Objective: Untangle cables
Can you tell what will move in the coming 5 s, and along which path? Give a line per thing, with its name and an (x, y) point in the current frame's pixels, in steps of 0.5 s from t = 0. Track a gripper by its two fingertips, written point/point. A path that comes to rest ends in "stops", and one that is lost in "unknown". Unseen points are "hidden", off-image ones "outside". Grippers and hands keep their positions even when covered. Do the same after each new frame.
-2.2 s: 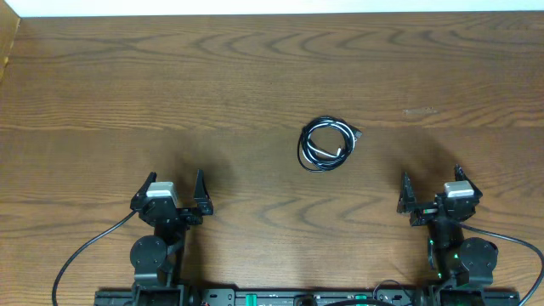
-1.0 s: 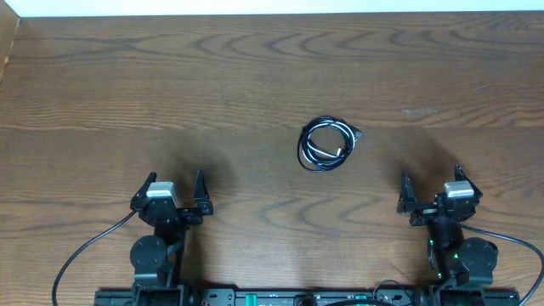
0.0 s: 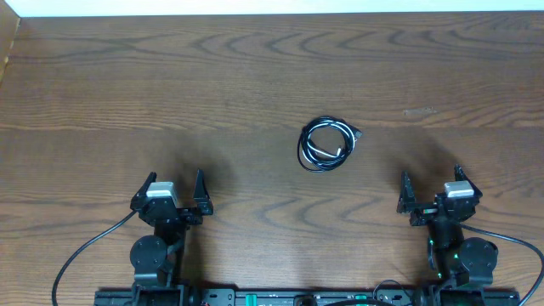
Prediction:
robot's left gripper: (157, 173)/(201, 172) (157, 173)/(201, 172) (157, 173)/(201, 172) (158, 173)/(202, 172) (167, 178)/(212, 184) (162, 157)/(207, 163) (150, 119)/(204, 128) (149, 111)/(203, 121) (149, 111)/(203, 121) (142, 102)/(196, 109) (163, 89)/(212, 96)
robot's right gripper: (404, 173)/(452, 168) (404, 173)/(452, 168) (404, 173)/(452, 168) (404, 173)/(452, 168) (404, 173)/(452, 168) (404, 173)/(452, 168) (404, 173)/(450, 170) (424, 192)/(481, 183) (420, 150)/(476, 139) (420, 106)/(475, 99) (421, 114)/(475, 106)

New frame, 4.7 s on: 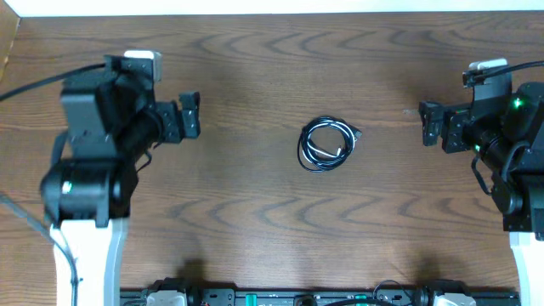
black cable: (327, 144) (327, 144) (327, 144) (327, 144) (327, 144) (327, 144) (327, 144) (327, 144) (327, 146) (323, 143) (319, 128)
white cable: (328, 144) (328, 144) (328, 144) (328, 144) (328, 144) (328, 144) (328, 144) (328, 144) (328, 146) (324, 144) (320, 129)
robot's left gripper: (148, 92)/(199, 95) (150, 100)/(205, 110) (172, 118)/(218, 125) (243, 121)/(279, 132) (279, 124)/(312, 137) (299, 136)/(328, 148) (297, 139)/(323, 149) (297, 132)/(324, 140) (298, 138)/(318, 142) (309, 136)/(311, 136) (310, 115)/(312, 116)
robot's right gripper: (420, 104)/(475, 95) (444, 120)/(507, 117) (411, 138)/(458, 141) (395, 134)/(438, 134) (389, 146)/(430, 143) (389, 149)/(428, 146) stops

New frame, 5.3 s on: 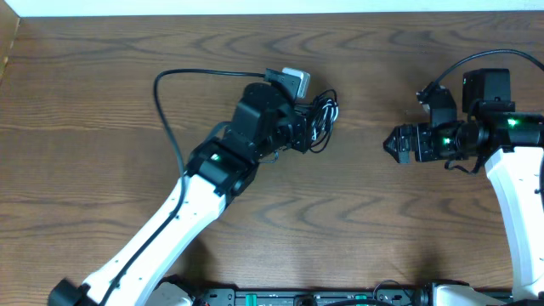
robot's left gripper: (315, 108)/(316, 109) (317, 107)/(319, 108) (316, 107)/(318, 108) (317, 109)/(319, 109) (318, 110)/(320, 111) (309, 110)/(311, 110) (310, 111)/(312, 112) (319, 113)/(320, 114) (320, 114)/(321, 115) (327, 112)/(328, 112) (326, 109)/(328, 110)
robot's right gripper: (384, 144)/(424, 140) (361, 135)/(385, 126) (342, 125)/(360, 116) (336, 116)/(345, 109) (332, 117)/(332, 117) (351, 124)/(355, 122) (332, 122)/(344, 113) (333, 115)/(340, 109) (324, 121)/(340, 107) (318, 122)/(333, 106) (322, 115)/(322, 115)

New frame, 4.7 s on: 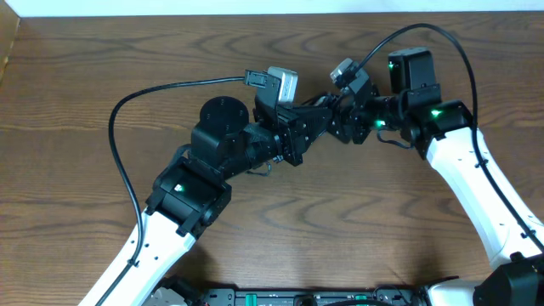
black cable: (320, 119) (320, 124) (303, 122) (293, 117) (289, 116) (293, 104) (337, 106) (336, 124) (337, 137) (341, 142) (341, 143)
white cable: (320, 120) (320, 125) (304, 122) (295, 116) (292, 114) (293, 104) (353, 117) (358, 128) (358, 141) (352, 152) (351, 154)
robot's left gripper: (328, 112)/(330, 113) (317, 102)/(318, 103) (290, 100)/(292, 100) (290, 98)/(292, 98) (292, 96)/(294, 96) (290, 95)/(291, 95) (210, 81)/(212, 81) (185, 89)/(215, 86) (247, 105)/(271, 104) (305, 131)/(328, 136) (306, 132)/(330, 138)
robot's right gripper: (316, 121)/(328, 106) (327, 116)/(327, 116) (318, 128)/(330, 113) (307, 132)/(313, 121) (288, 125)/(298, 117) (306, 118)/(306, 118) (390, 110)/(390, 110) (397, 115)/(397, 115) (365, 104)/(365, 104) (371, 100)/(371, 100) (369, 101)/(369, 101)

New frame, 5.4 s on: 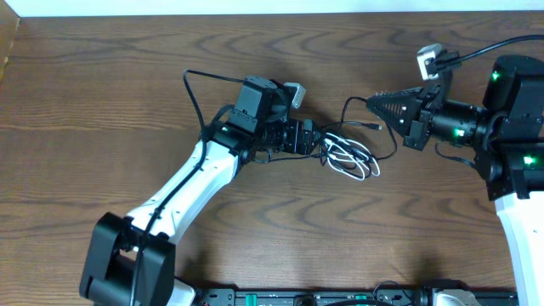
black cable: (342, 144) (343, 147) (343, 147) (343, 147) (346, 146) (347, 147) (349, 151) (346, 167) (339, 189) (336, 198) (336, 198)
white cable: (351, 156) (352, 161) (351, 163) (347, 164) (341, 163) (337, 164) (334, 163) (332, 168) (332, 177) stops
robot's left gripper: (299, 129)/(325, 135) (309, 137)/(310, 137) (304, 141)/(322, 144) (305, 141)/(321, 144) (305, 147)/(317, 150) (321, 145)/(322, 145) (323, 146)/(324, 146) (302, 130)/(303, 131) (294, 132)/(295, 132) (274, 123)/(275, 123) (273, 120)/(275, 120)
robot's right gripper: (368, 102)/(368, 102) (369, 102)/(369, 102) (369, 101)/(369, 101) (370, 97)/(370, 97) (370, 92)/(370, 92) (369, 95)/(369, 95) (394, 114)/(409, 114) (378, 124)/(410, 124) (346, 157)/(373, 152) (340, 182)/(366, 173) (335, 188)/(362, 177)

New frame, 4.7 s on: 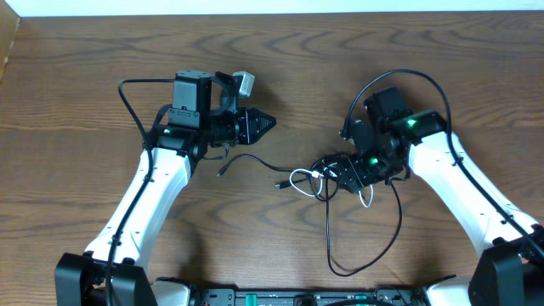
black cable: (336, 198) (336, 198) (322, 167) (309, 136) (308, 123) (313, 125) (299, 130) (245, 142) (255, 142) (273, 138) (274, 140)
white cable: (332, 181) (332, 181) (320, 147) (309, 114) (309, 102) (313, 106) (299, 115) (236, 137) (250, 134) (274, 133) (274, 137)
robot's left gripper: (273, 120)/(275, 120) (273, 120)/(275, 120) (274, 129)/(275, 129) (275, 128)/(278, 129) (279, 119)/(289, 125) (296, 116)/(298, 118) (273, 103)/(274, 103) (233, 92)/(234, 92) (252, 83)/(252, 83) (268, 66)/(269, 67) (270, 70)/(271, 70)
robot's right gripper: (338, 184)/(364, 174) (334, 187)/(358, 177) (331, 133)/(331, 133) (313, 97)/(313, 97) (316, 105)/(316, 105) (317, 110)/(317, 110) (335, 112)/(335, 112) (370, 117)/(409, 120) (338, 126)/(374, 120) (320, 127)/(332, 120) (293, 133)/(312, 117)

